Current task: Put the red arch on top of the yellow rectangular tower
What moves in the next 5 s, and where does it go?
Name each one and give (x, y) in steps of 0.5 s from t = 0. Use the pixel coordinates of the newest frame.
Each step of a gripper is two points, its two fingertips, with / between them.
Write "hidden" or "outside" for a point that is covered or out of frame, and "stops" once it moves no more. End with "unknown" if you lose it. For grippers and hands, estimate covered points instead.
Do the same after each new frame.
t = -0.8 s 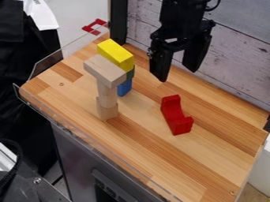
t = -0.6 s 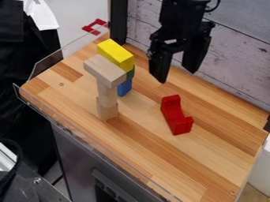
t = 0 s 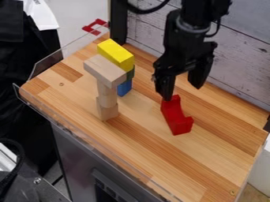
red arch block: (176, 116) (176, 116) (176, 116) (175, 89) (175, 46) hidden (130, 2) (124, 17) (119, 29) (117, 35) (115, 40)
black robot gripper: (166, 98)/(197, 86) (164, 122)/(196, 112) (167, 134)/(198, 125) (170, 115)/(199, 105) (173, 76)/(198, 66) outside (141, 20)/(156, 5) (135, 37)/(150, 24) (130, 49)/(146, 35) (127, 53)/(145, 38) (124, 56)/(143, 40)

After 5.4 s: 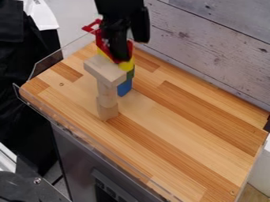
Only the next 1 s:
black robot gripper: (122, 58)/(142, 41) (143, 63)/(168, 50) (164, 69)/(194, 58)

